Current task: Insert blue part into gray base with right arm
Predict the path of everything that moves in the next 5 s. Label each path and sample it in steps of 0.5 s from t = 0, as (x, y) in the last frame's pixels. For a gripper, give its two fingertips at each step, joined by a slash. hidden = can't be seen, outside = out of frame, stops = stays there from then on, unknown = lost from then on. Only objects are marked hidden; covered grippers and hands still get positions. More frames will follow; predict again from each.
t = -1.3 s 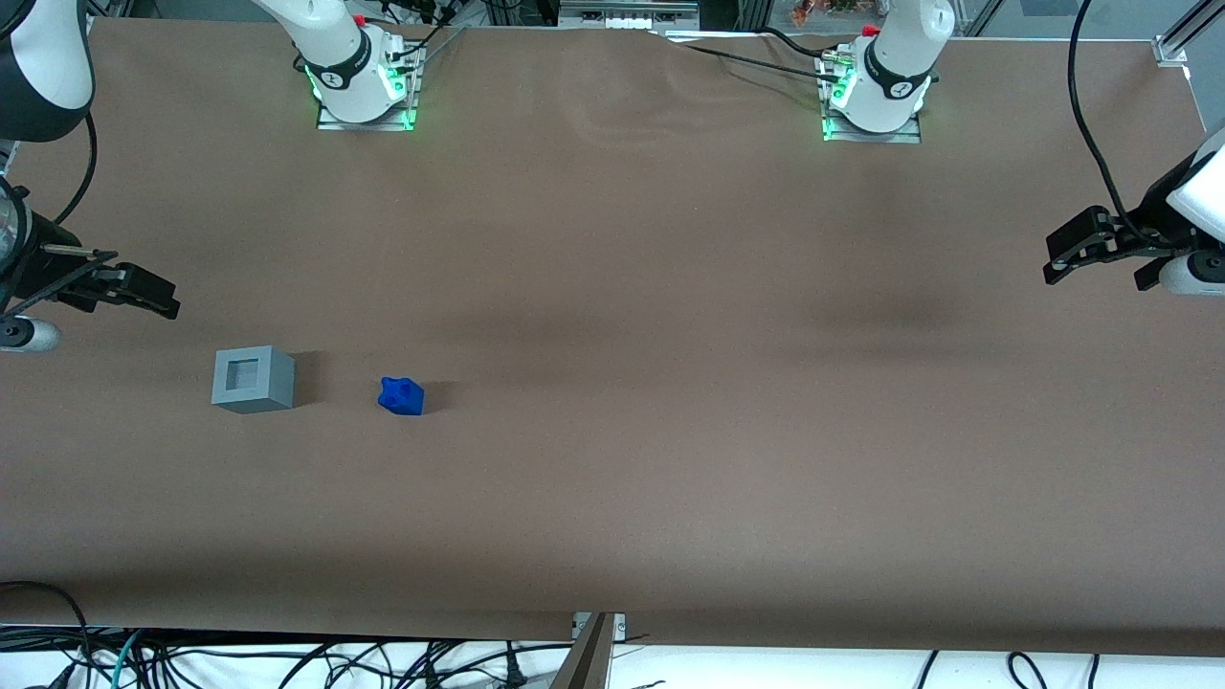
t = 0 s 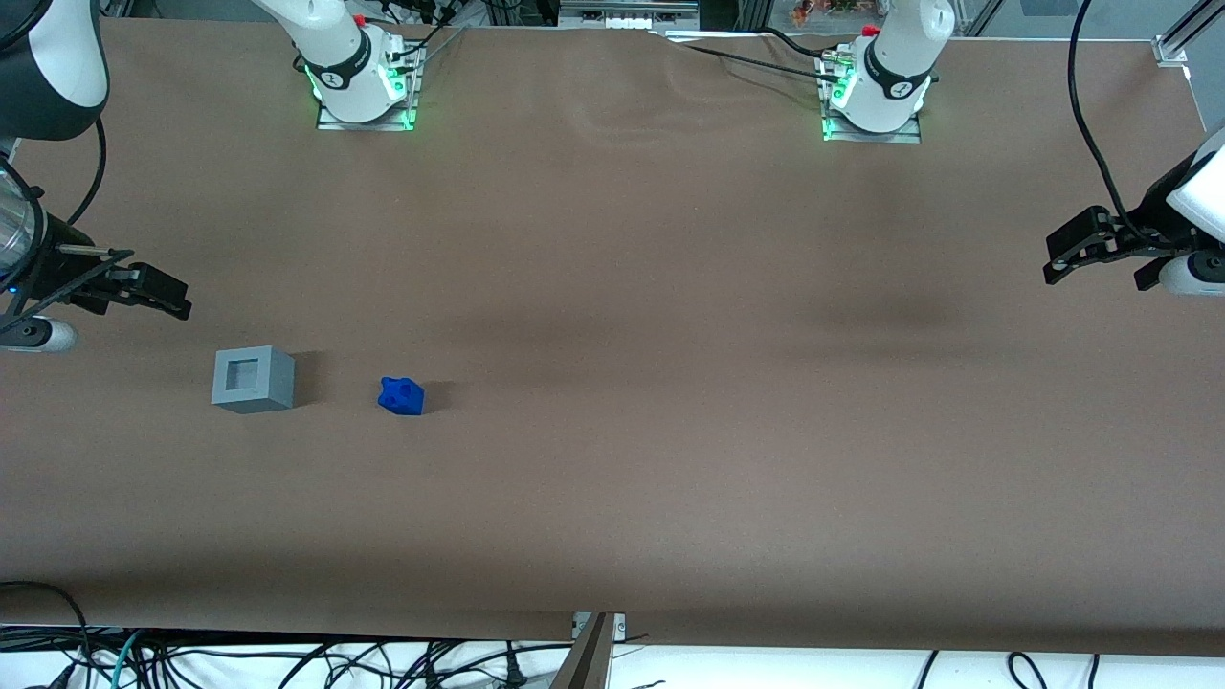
blue part: (400, 396) (400, 396) (400, 396) (400, 396) (400, 396) (400, 396) (400, 396) (400, 396) (400, 396) (393, 402) (300, 389)
gripper: (108, 308)/(183, 313) (106, 308)/(181, 313) (115, 318)/(190, 321) (182, 349)/(254, 348) (282, 381)/(345, 385) (335, 392)/(392, 397) (353, 398)/(408, 402) (371, 397)/(423, 402) (376, 392)/(422, 397) (379, 397)/(407, 400) (284, 383)/(315, 382)

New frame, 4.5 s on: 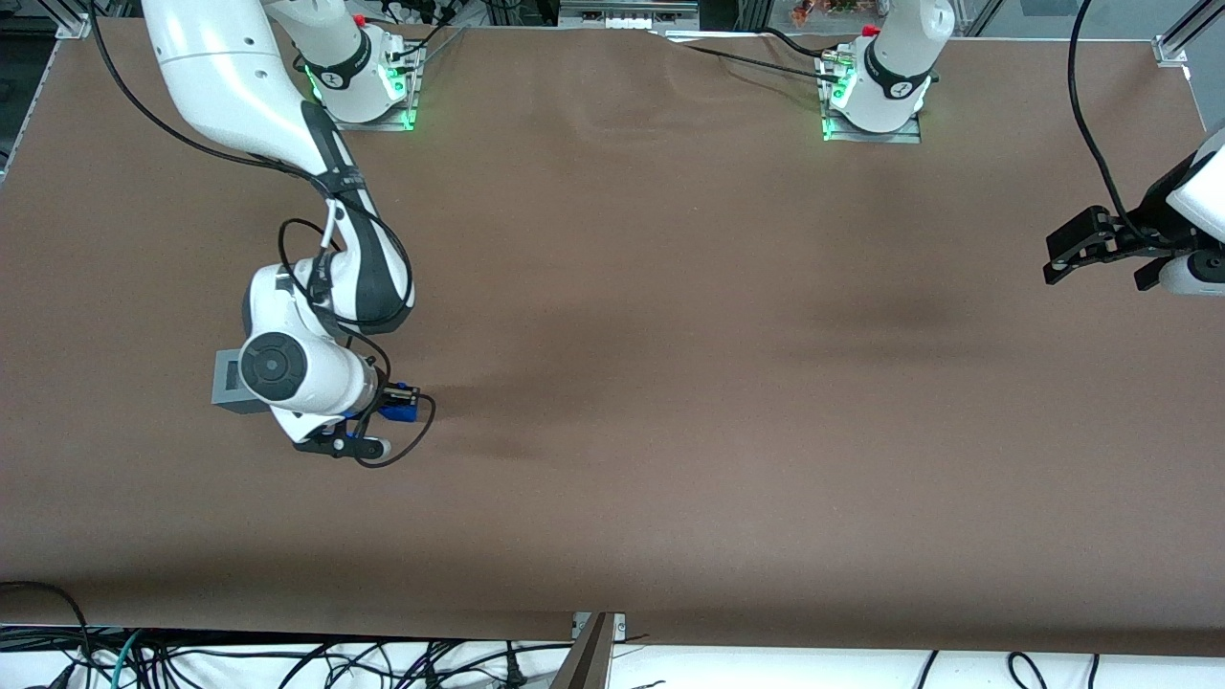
blue part: (394, 402) (302, 389) (241, 377) (224, 371) stops
gripper: (380, 397)/(408, 400) (286, 383)/(317, 383) (190, 372)/(222, 367) (206, 369)/(235, 364) (208, 369)/(238, 365) (208, 372)/(237, 369) (207, 373)/(237, 370) (160, 395)/(221, 386) (96, 372)/(168, 353) (42, 382)/(127, 355) (23, 344)/(106, 325)

